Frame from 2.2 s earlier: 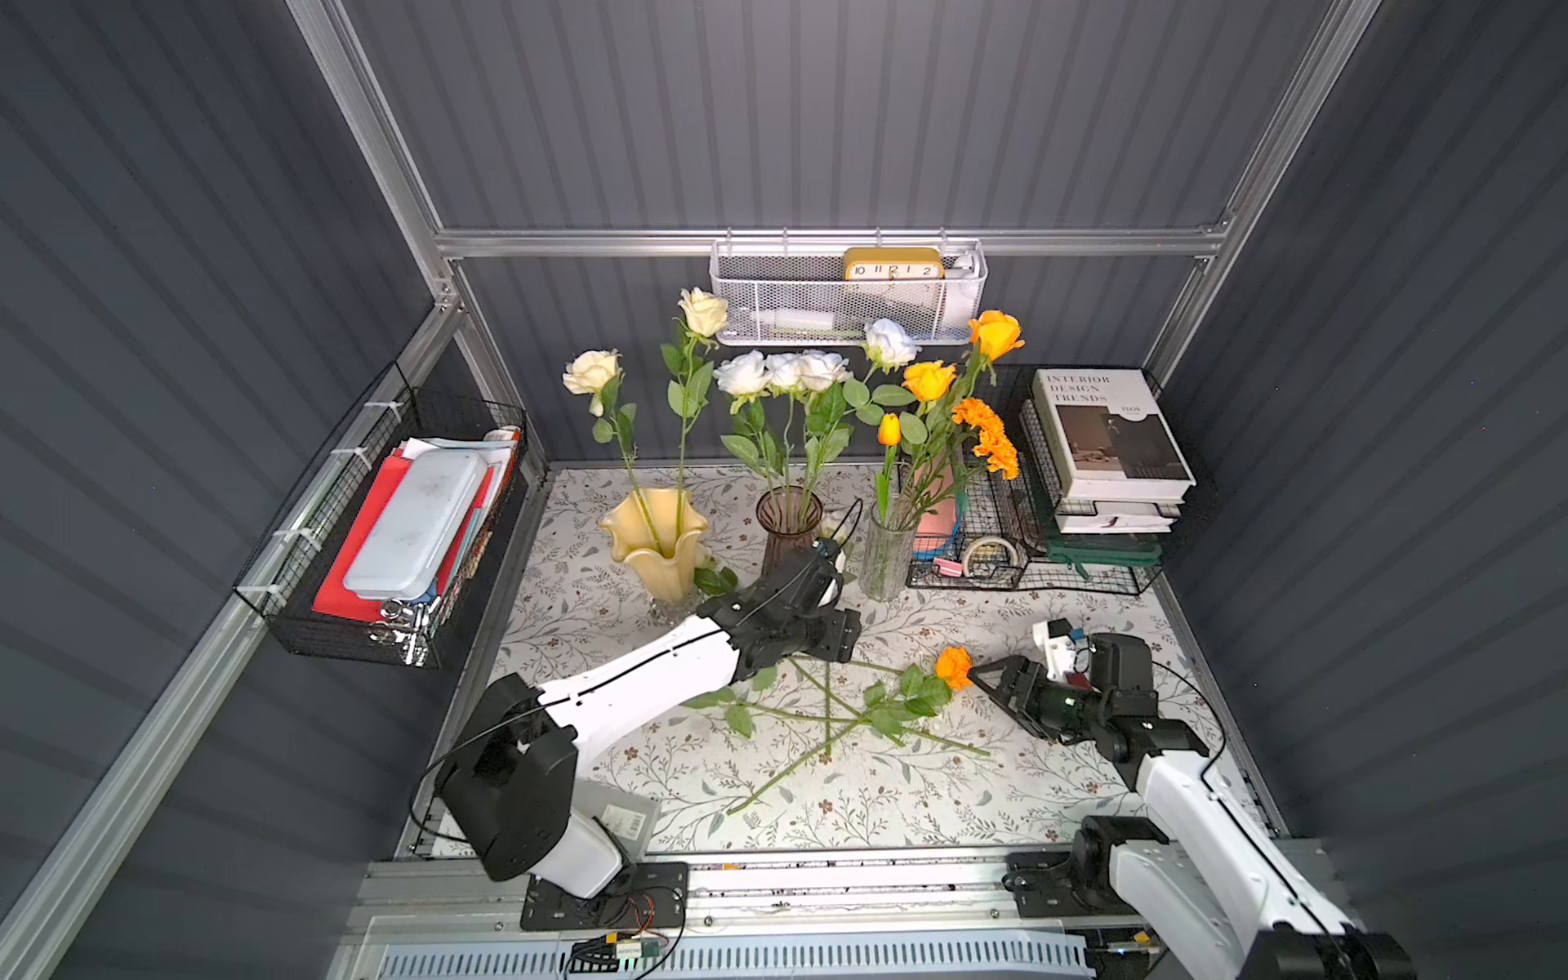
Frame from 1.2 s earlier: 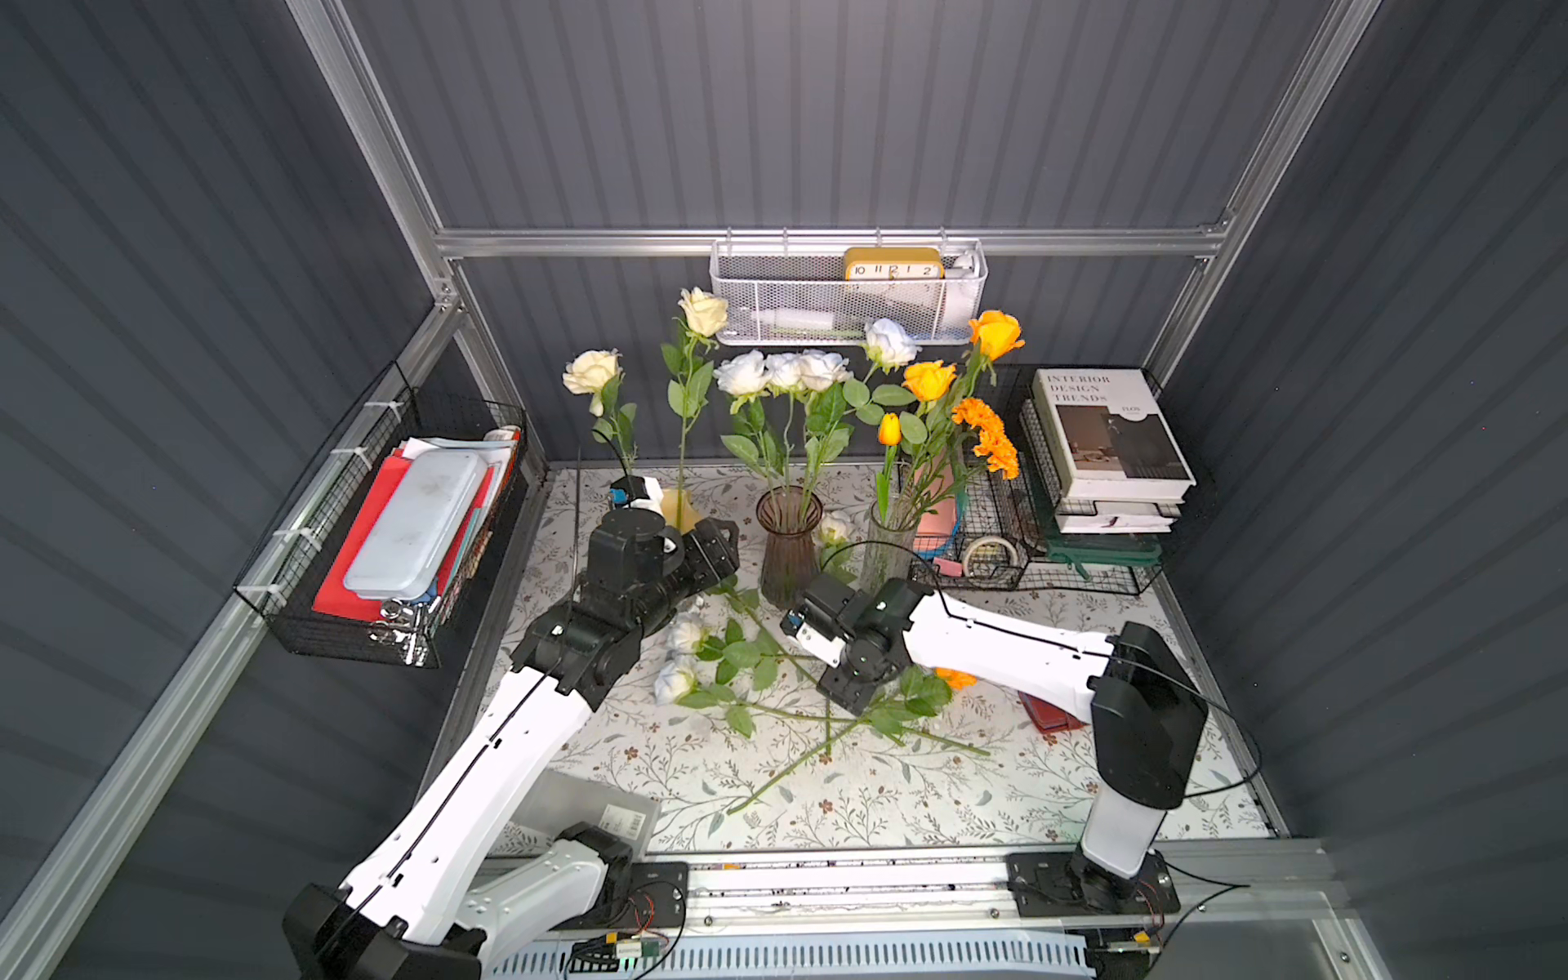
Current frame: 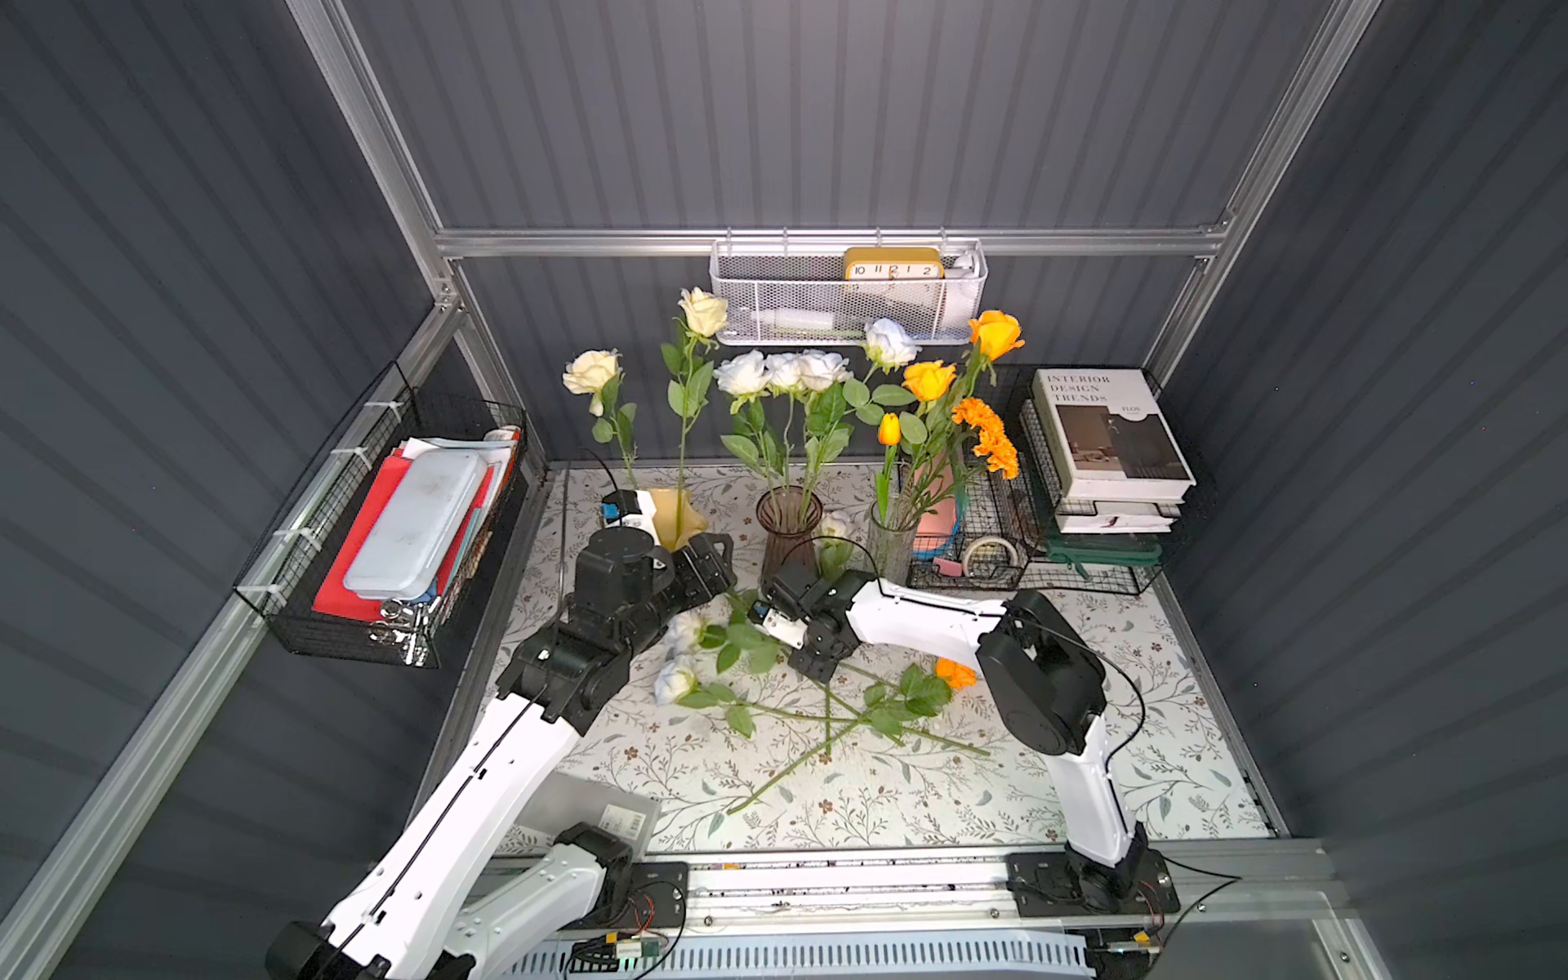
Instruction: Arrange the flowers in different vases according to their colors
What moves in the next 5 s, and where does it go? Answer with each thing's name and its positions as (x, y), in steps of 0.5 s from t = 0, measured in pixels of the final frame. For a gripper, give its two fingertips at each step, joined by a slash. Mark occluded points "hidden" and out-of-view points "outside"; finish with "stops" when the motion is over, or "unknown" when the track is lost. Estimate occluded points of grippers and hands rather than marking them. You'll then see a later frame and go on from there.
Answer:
white rose: (760, 644) (763, 611) (764, 573) (767, 507) (776, 420) (785, 349) (786, 360) (780, 444) stops
orange rose: (879, 720) (883, 722) (891, 737) (902, 759) stops
robot's left gripper: (677, 558)/(723, 539) (666, 557)/(713, 538) (610, 524)/(668, 500) (599, 520)/(661, 495) (602, 523)/(664, 501) (618, 548)/(679, 528) (617, 562)/(677, 543) (620, 565)/(681, 546) (618, 576)/(679, 553) (603, 584)/(663, 554) (589, 570)/(650, 538)
robot's right gripper: (811, 659)/(814, 654) (807, 630)/(807, 628) (825, 593)/(826, 591) (833, 537)/(834, 535) (848, 457)/(850, 455) (818, 323)/(821, 323) (785, 411)/(787, 410) (799, 457)/(836, 435) (810, 706)/(831, 670) (771, 716)/(786, 677) (762, 716)/(772, 689)

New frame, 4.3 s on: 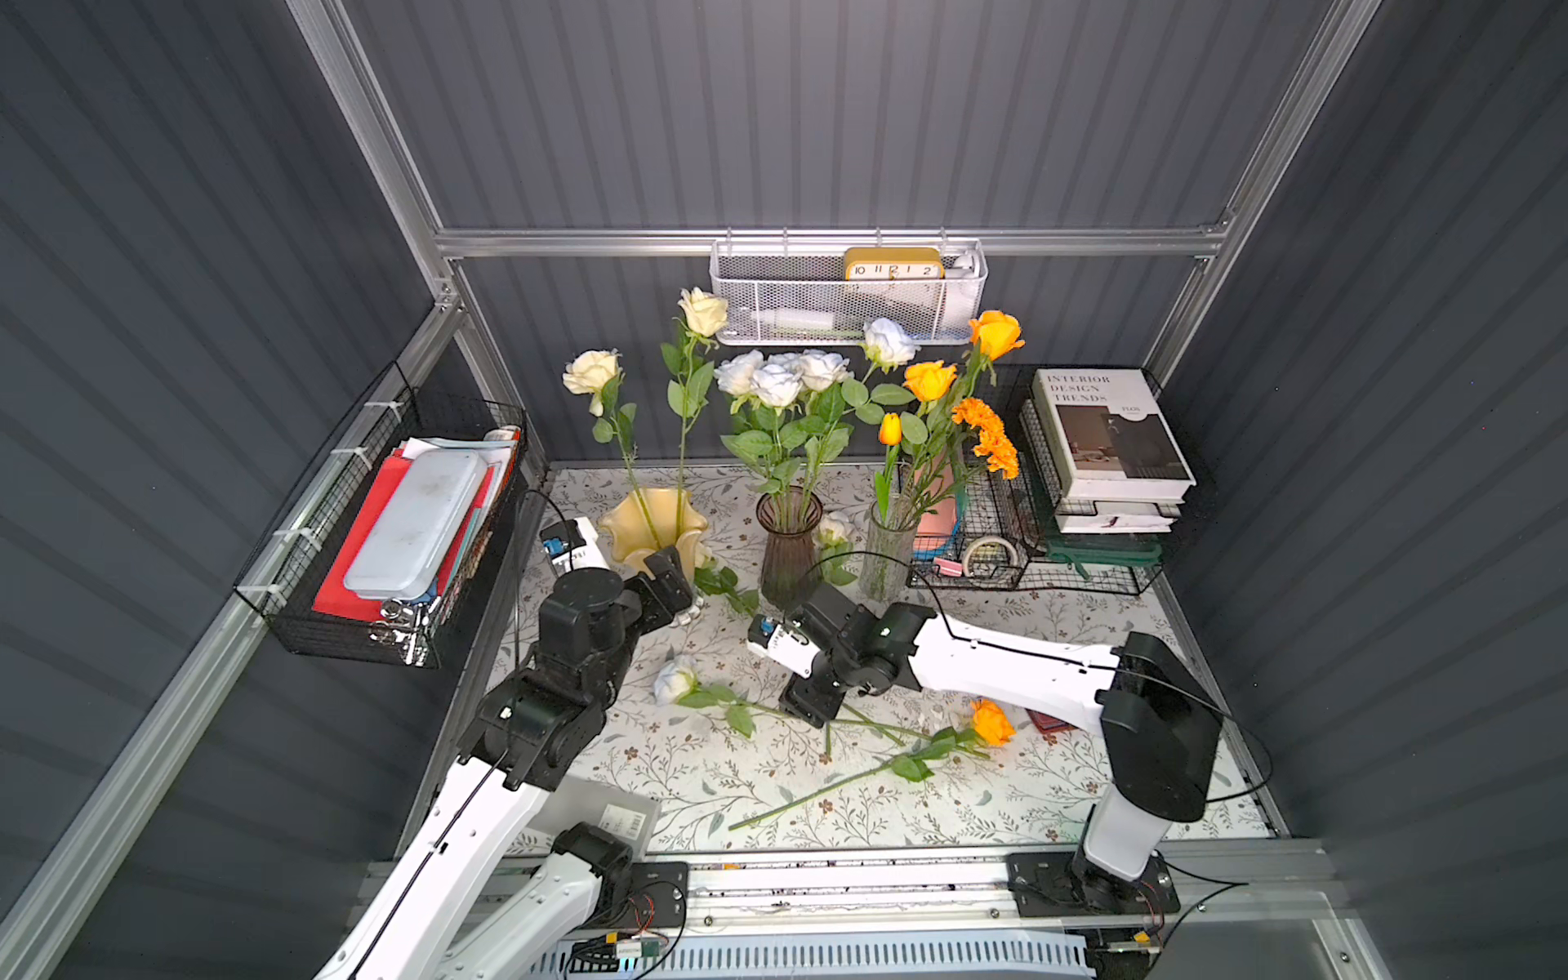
white rose: (779, 710) (771, 696) (762, 682) (748, 643) (725, 566) (771, 426) (817, 285) (809, 341) (798, 408) (796, 421) (796, 421)
robot's left gripper: (606, 577)/(667, 549) (595, 578)/(656, 548) (566, 560)/(629, 526) (564, 564)/(625, 531) (556, 550)/(618, 523) (560, 545)/(620, 524) (609, 555)/(670, 537) (612, 553)/(675, 537) (671, 567)/(730, 565) (820, 658)/(873, 682) (852, 707)/(891, 742)
robot's right gripper: (783, 710)/(800, 672) (769, 727)/(783, 690) (756, 698)/(759, 692) (719, 647)/(720, 645) (711, 565)/(712, 563) (762, 388)/(763, 386) (805, 266)/(807, 265) (788, 380)/(796, 376) (856, 435)/(886, 417) (979, 571)/(1010, 581) (1010, 618)/(1034, 639)

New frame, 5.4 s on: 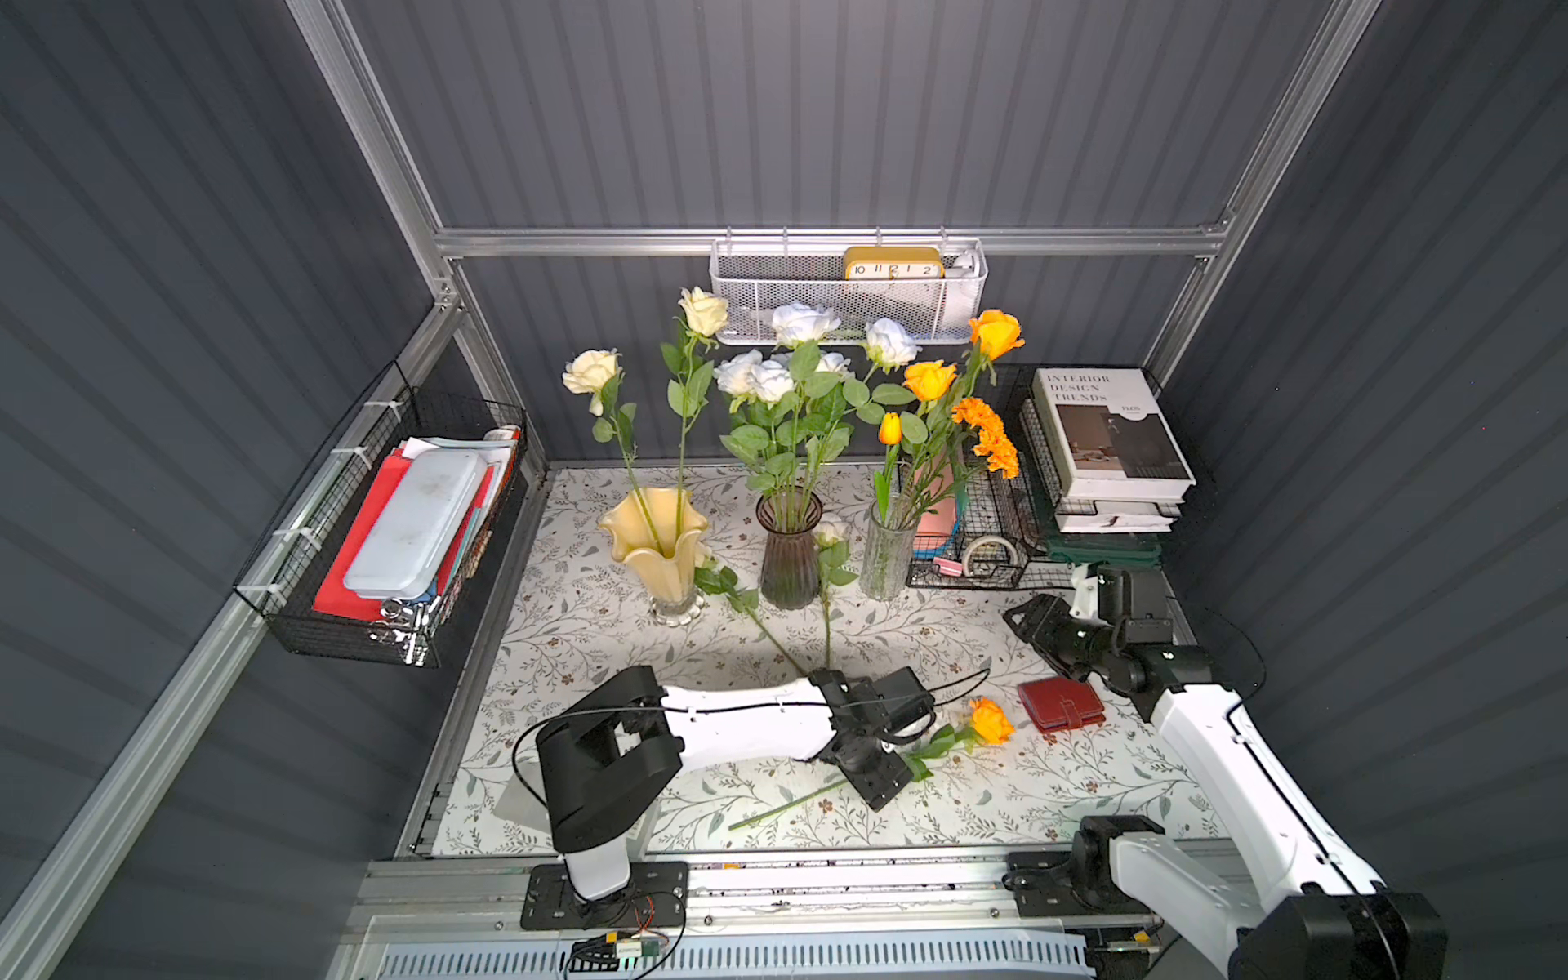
orange rose: (902, 759) (902, 759) (913, 746) (925, 640) (930, 477) (936, 314) (916, 385) (914, 458) stops
robot's left gripper: (859, 748)/(890, 788) (873, 762)/(885, 778) (899, 760)/(899, 761) (964, 668)/(965, 669) (943, 376)/(944, 378) (936, 359)/(937, 360) (922, 411)/(923, 412) (838, 439)/(889, 468) (702, 515)/(763, 517) (684, 624)/(737, 615) (682, 636)/(735, 627)
robot's right gripper: (1006, 615)/(1029, 635) (1007, 611)/(1029, 629) (1050, 613)/(1070, 636) (1079, 628)/(1096, 655) (1069, 623)/(1084, 649) (1061, 620)/(1075, 645) (1056, 616)/(1070, 639) (994, 603)/(1013, 618) (867, 649)/(893, 651) (823, 635)/(848, 633) (823, 636)/(845, 633)

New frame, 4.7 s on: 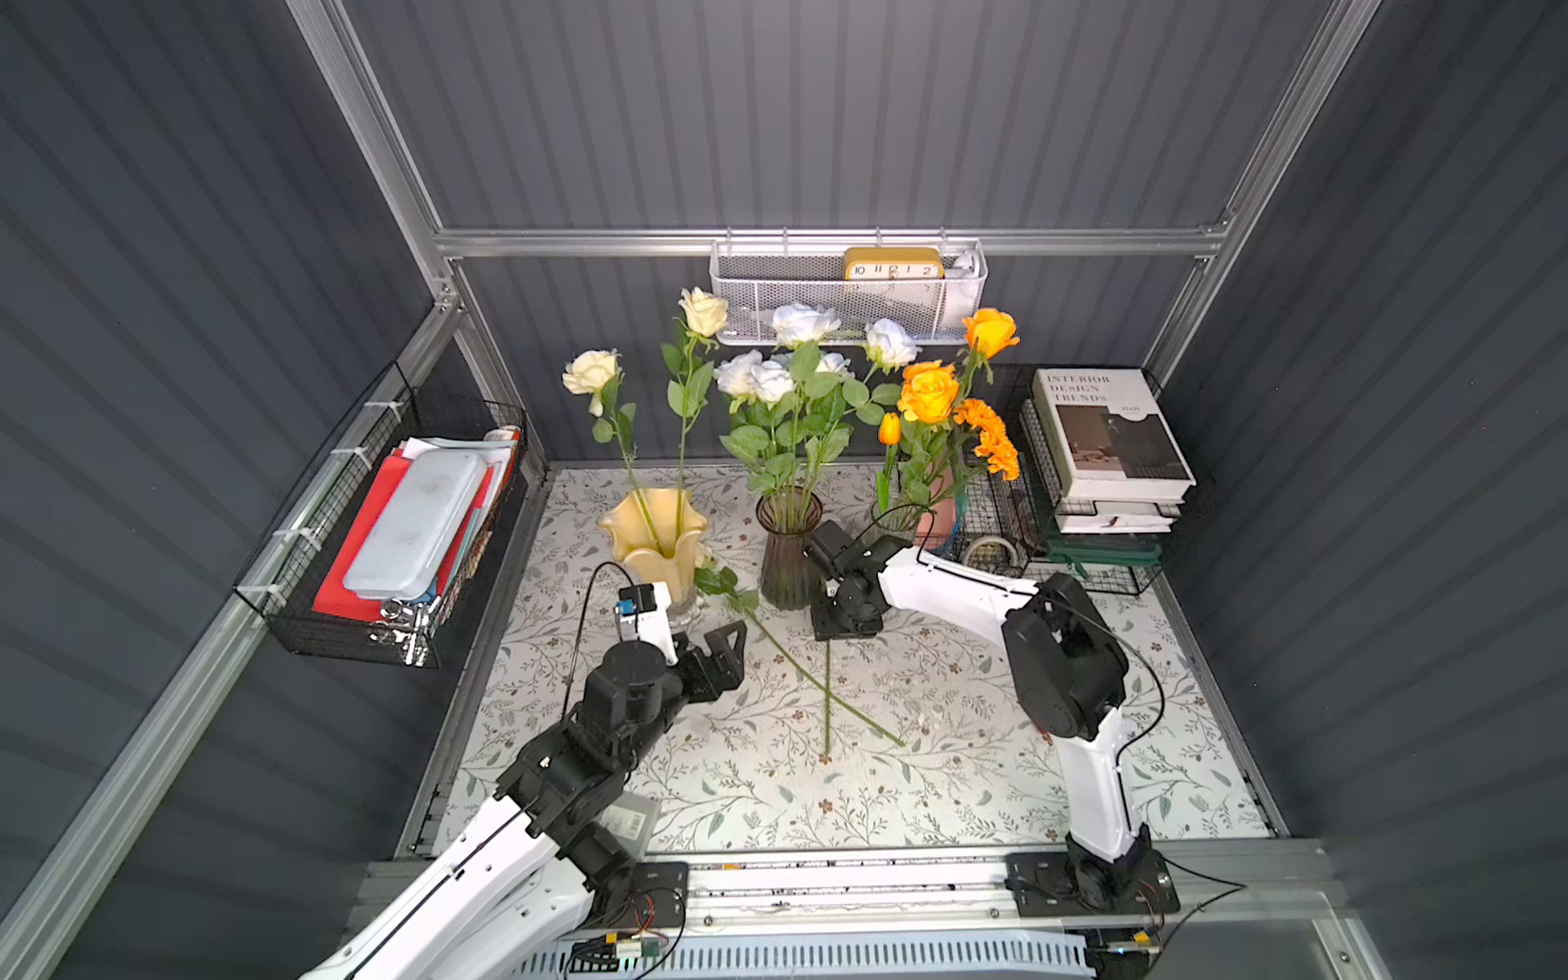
ivory rose: (831, 615) (833, 614) (840, 617) (845, 627) (845, 628) (845, 630) (842, 620) (826, 559) (811, 497) (765, 346) (682, 296)
robot's left gripper: (683, 632)/(737, 623) (682, 636)/(736, 627) (684, 637)/(736, 628) (691, 642)/(741, 634) (697, 645)/(748, 638) (699, 649)/(749, 642) (699, 649)/(748, 642) (699, 649)/(748, 643) (680, 640)/(730, 632) (660, 643)/(712, 630) (615, 670)/(667, 632)
robot's right gripper: (818, 633)/(844, 631) (830, 637)/(843, 635) (834, 638)/(835, 638) (853, 648)/(853, 648) (846, 672)/(864, 669) (846, 699)/(859, 697) (854, 704)/(856, 703) (885, 687)/(887, 687) (894, 686)/(896, 684) (808, 524)/(810, 523) (656, 421)/(658, 420)

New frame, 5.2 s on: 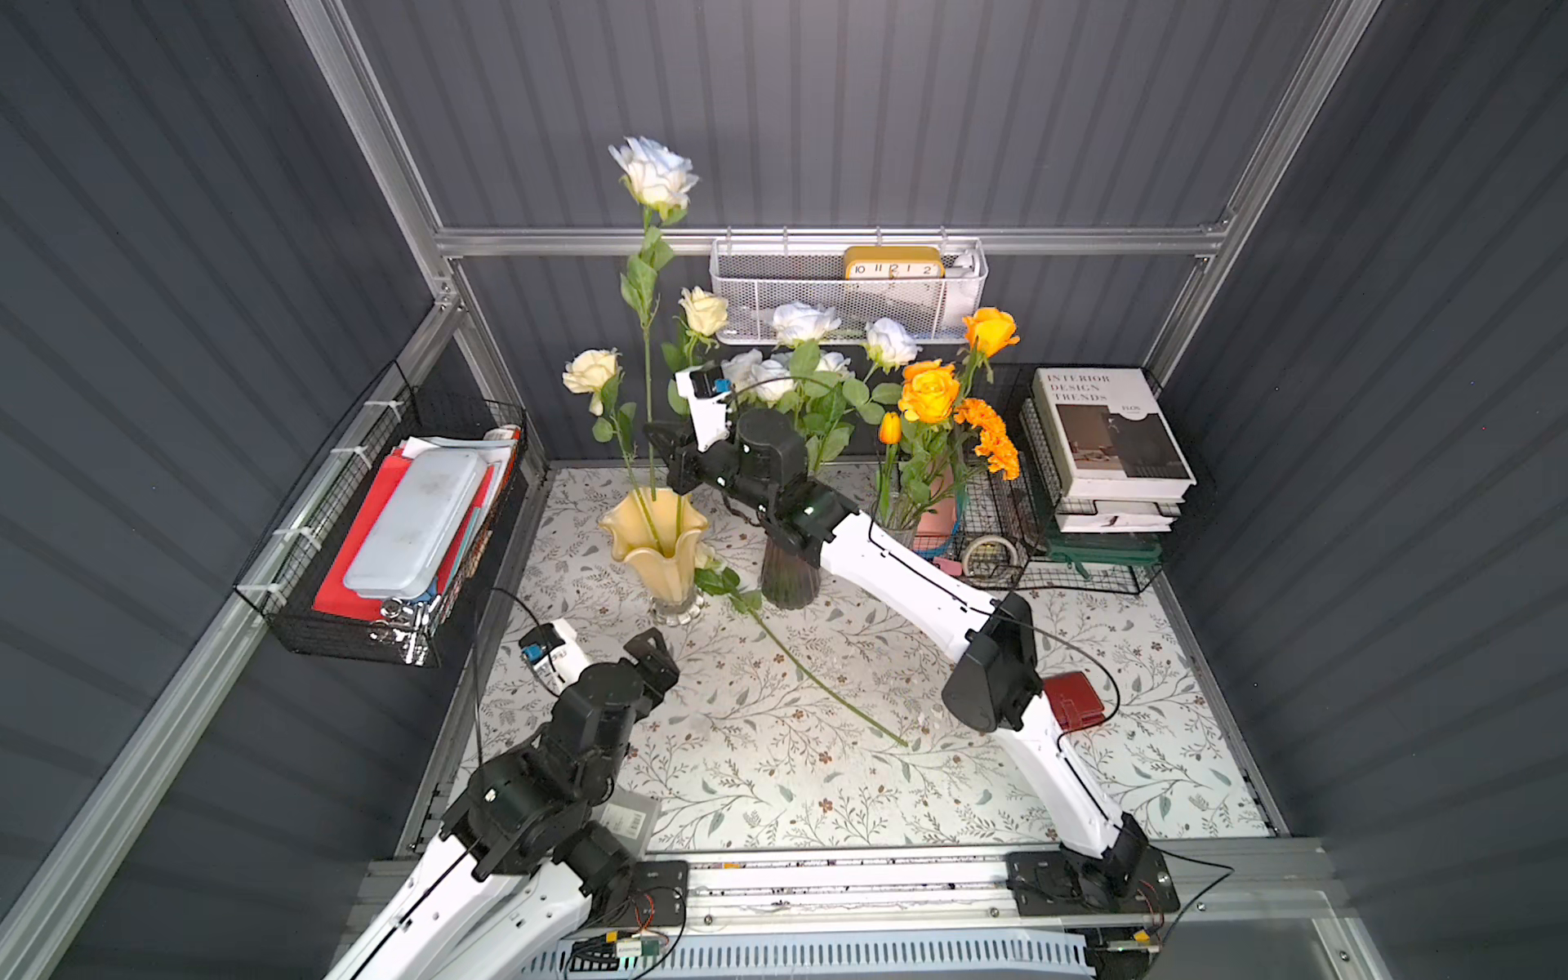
ivory rose: (649, 299) (630, 446) stops
cream rose: (764, 632) (764, 632) (764, 632) (764, 632) (773, 634) (805, 647) (793, 486) (753, 281) (718, 258) (673, 408) (689, 414)
robot's left gripper: (601, 672)/(651, 632) (600, 670)/(650, 630) (620, 659)/(673, 626) (631, 659)/(685, 629) (630, 659)/(684, 629) (628, 659)/(683, 629) (621, 661)/(673, 629) stops
robot's right gripper: (642, 430)/(644, 429) (674, 531)/(699, 512) (762, 639)/(787, 619) (767, 650)/(791, 631) (769, 639)/(776, 633) (804, 660)/(805, 659) (837, 572)/(838, 571) (726, 327)/(728, 327) (679, 318)/(681, 318) (665, 476)/(692, 463) (774, 523)/(799, 497)

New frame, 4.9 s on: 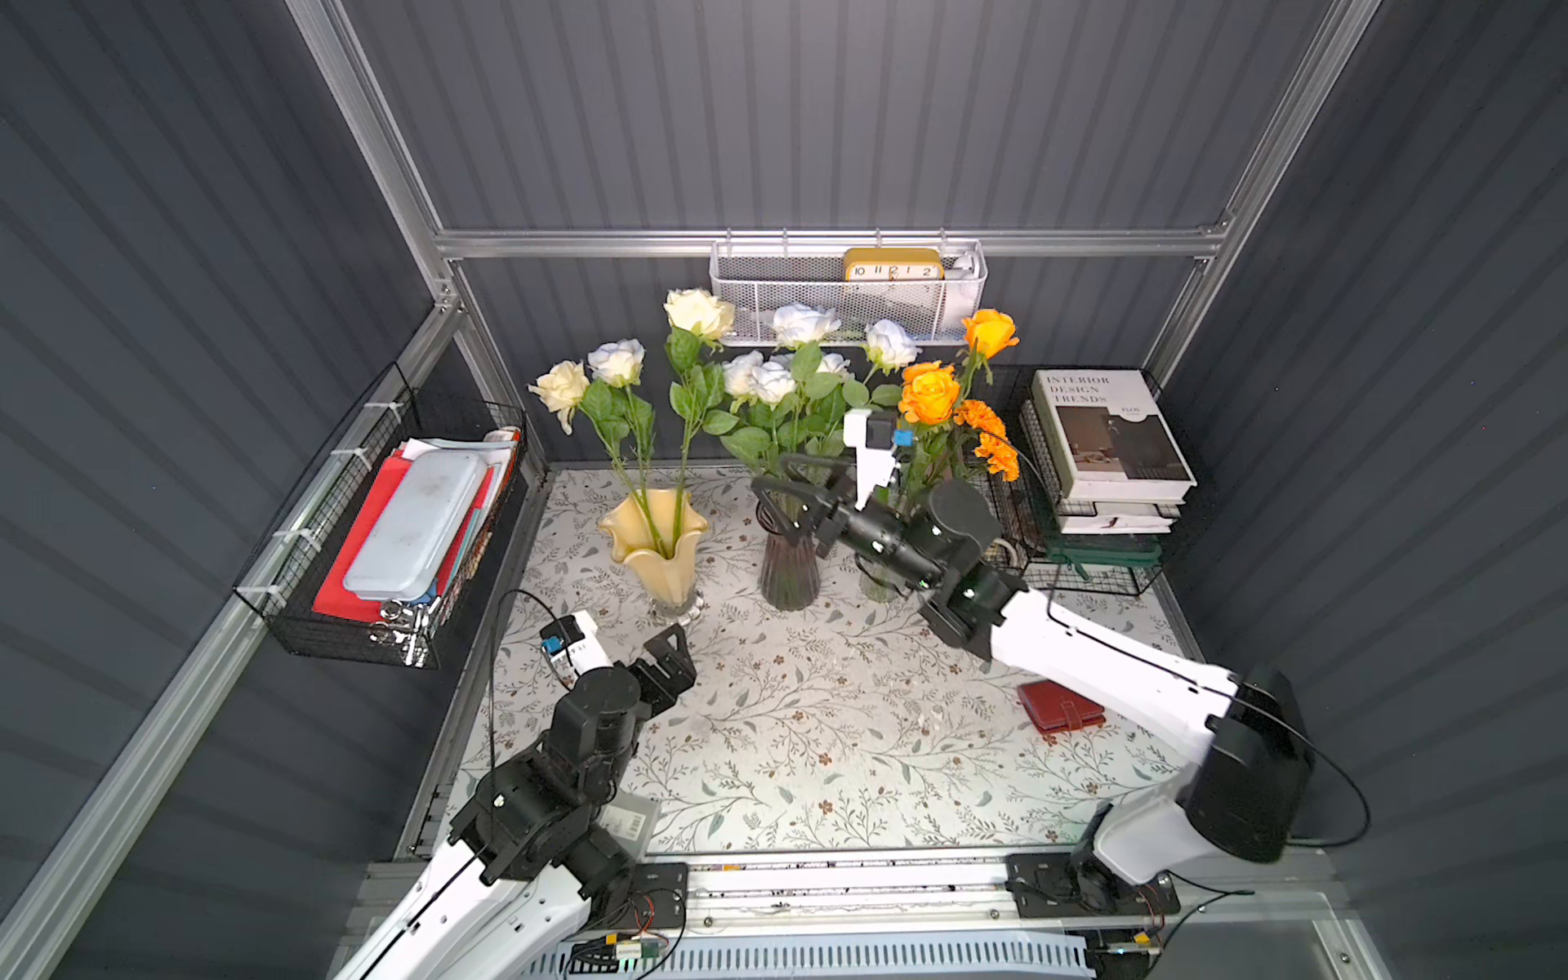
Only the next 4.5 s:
robot's left gripper: (618, 659)/(672, 625) (597, 626)/(657, 589) (574, 602)/(639, 564) (526, 600)/(583, 562) (550, 591)/(606, 566) stops
robot's right gripper: (755, 489)/(779, 462) (882, 606)/(923, 586) (929, 589)/(990, 577) (1056, 590)/(1119, 614) (1051, 593)/(1110, 616) (1031, 563)/(1089, 579) stops

